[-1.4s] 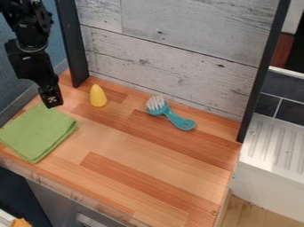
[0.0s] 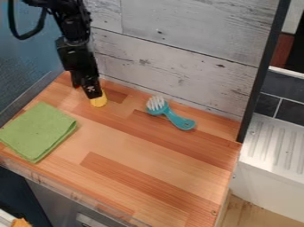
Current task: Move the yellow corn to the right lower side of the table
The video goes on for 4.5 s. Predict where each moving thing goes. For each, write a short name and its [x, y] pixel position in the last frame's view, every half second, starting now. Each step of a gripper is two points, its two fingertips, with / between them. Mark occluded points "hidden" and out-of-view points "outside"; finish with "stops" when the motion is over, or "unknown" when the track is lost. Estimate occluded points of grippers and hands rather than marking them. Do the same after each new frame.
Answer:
yellow toy corn: [98, 96] [98, 96] [99, 96] [100, 91] [107, 85] [126, 108] [138, 152] [134, 177] stops
black robot gripper: [95, 97]/[92, 85] [97, 100]/[95, 89] [99, 103]/[97, 92] [100, 99]/[100, 89] [107, 93]/[108, 83] [123, 120]/[127, 109] [129, 168]/[139, 156] [125, 196]/[136, 182] [122, 196]/[135, 180] [119, 180]/[130, 166]

